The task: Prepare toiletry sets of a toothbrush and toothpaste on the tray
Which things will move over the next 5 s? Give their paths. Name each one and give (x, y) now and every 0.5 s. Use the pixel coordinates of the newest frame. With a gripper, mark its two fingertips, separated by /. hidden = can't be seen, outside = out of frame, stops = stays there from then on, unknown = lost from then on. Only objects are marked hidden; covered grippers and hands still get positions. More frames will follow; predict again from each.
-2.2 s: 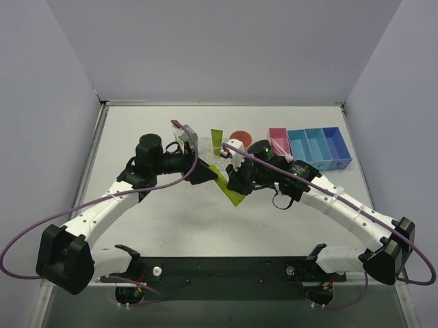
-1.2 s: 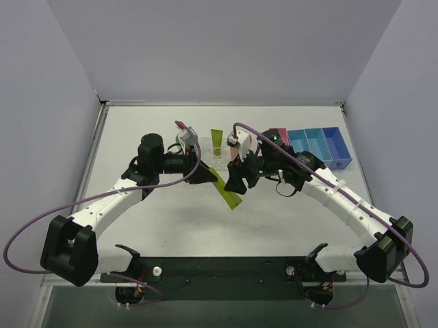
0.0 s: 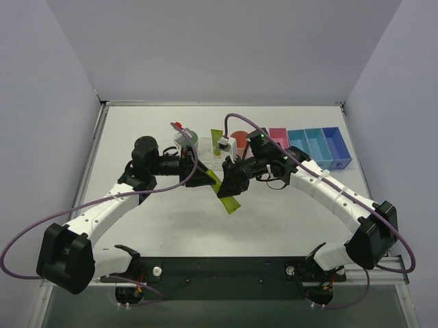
green toothpaste tube: (223, 191) (213, 171) (208, 157) (206, 155) (207, 156) (213, 161) (216, 183) (214, 198) (214, 200) (212, 196) (207, 187)
robot's left gripper: (215, 176)/(216, 181) (201, 160)/(204, 163) (191, 147)/(194, 150) (191, 147)/(193, 150) (190, 147)/(192, 149) (186, 148)/(194, 154) (196, 152)/(206, 170) (221, 185)/(223, 200) (226, 196)/(226, 202) (225, 193)/(226, 196) (220, 181)/(221, 184)
robot's right gripper: (218, 195)/(219, 192) (231, 173)/(239, 167) (228, 164)/(233, 161) (224, 159)/(227, 157) (223, 157)/(223, 157) (228, 162)/(229, 161) (229, 181)/(230, 180) (226, 194)/(227, 193) (225, 195)/(226, 193) (226, 184)/(230, 178) (220, 175)/(222, 170)

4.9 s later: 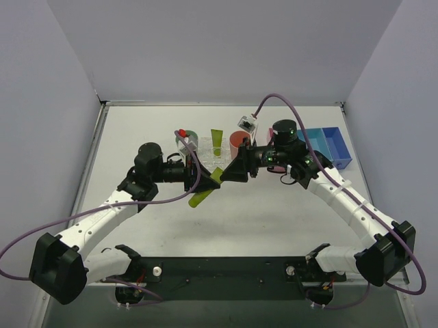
green toothpaste tube: (207, 187) (207, 185) (219, 172) (220, 147) (214, 140) (210, 136) (207, 133) (207, 132) (207, 132) stops
robot's left gripper: (220, 182)/(221, 185) (220, 179)/(220, 182) (182, 152)/(195, 163) (151, 151)/(171, 155) (148, 153)/(168, 157) stops
robot's right gripper: (221, 177)/(224, 172) (219, 172)/(220, 171) (231, 161)/(232, 159) (221, 139)/(223, 138) (213, 133)/(215, 131) (209, 126)/(211, 124) (208, 127)/(209, 126) (207, 126)/(209, 124) (207, 128)/(209, 126) stops

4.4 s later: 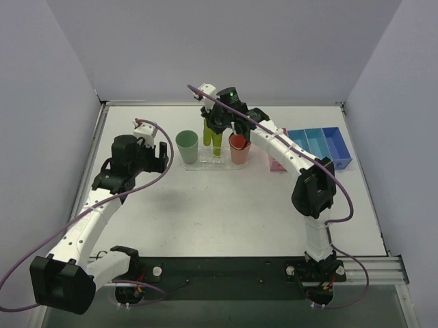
robot's left gripper: (147, 153)/(168, 158) (147, 153)/(168, 158) (147, 153)/(168, 158) (147, 153)/(168, 158) (147, 153)/(168, 158) (147, 153)/(168, 158) (148, 152)/(169, 157) (152, 151)/(171, 155) (155, 153)/(174, 156) (159, 154)/(178, 158) (159, 153)/(179, 158)
robot's right gripper: (207, 126)/(209, 124) (207, 130)/(208, 129) (206, 130)/(207, 128) (206, 133)/(208, 131) (205, 133)/(208, 129) (201, 134)/(209, 127) (219, 134)/(229, 126) (269, 139)/(282, 136) (283, 157)/(293, 158) (287, 160)/(296, 161) (287, 158)/(296, 159)

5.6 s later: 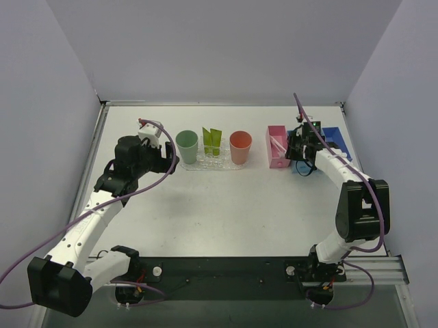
white toothbrush: (279, 146) (279, 146) (280, 146) (284, 146) (289, 142) (292, 138) (284, 139) (268, 144) (254, 148) (244, 152) (233, 156)
robot's right gripper: (287, 155)/(294, 156) (285, 153)/(293, 154) (286, 153)/(292, 154) (288, 151)/(294, 151) (292, 147)/(298, 148) (299, 145)/(306, 145) (296, 147)/(303, 147) (280, 152)/(286, 152) (260, 155)/(265, 154) (239, 160)/(245, 158) (235, 161)/(241, 159)

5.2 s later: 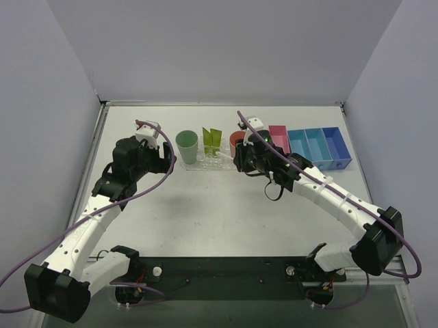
robot's right gripper: (235, 161)/(240, 159) (232, 158)/(237, 156) (227, 156)/(233, 154) (224, 158)/(230, 155) (221, 159)/(227, 156) (218, 157)/(223, 154) (216, 157)/(221, 154) (214, 158)/(219, 154) stops

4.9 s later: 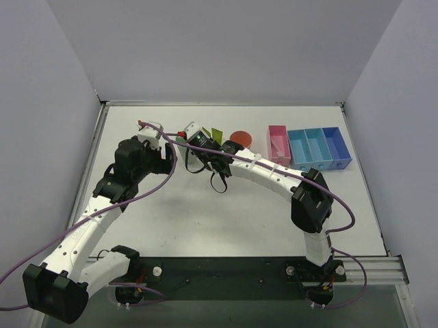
pink toothbrush: (277, 148) (277, 148) (277, 148) (277, 148) (277, 148) (277, 148) (277, 148) (276, 147) (275, 138) (266, 133) (239, 128)
robot's left gripper: (156, 152)/(176, 157) (156, 152)/(176, 157) (154, 151)/(175, 156) (154, 152)/(174, 157) (154, 152)/(174, 157) (154, 153)/(174, 158) (154, 153)/(175, 158) (154, 153)/(174, 158) (152, 152)/(173, 157) (169, 146)/(187, 149) (207, 150)/(222, 151)
robot's right gripper: (213, 159)/(217, 154) (209, 163)/(219, 154) (229, 151)/(243, 144) (277, 141)/(285, 140) (277, 142)/(284, 142) (276, 147)/(281, 147) (273, 149)/(278, 149) (274, 148)/(276, 148) (277, 140)/(279, 140) (261, 139)/(263, 139) (224, 137)/(226, 138)

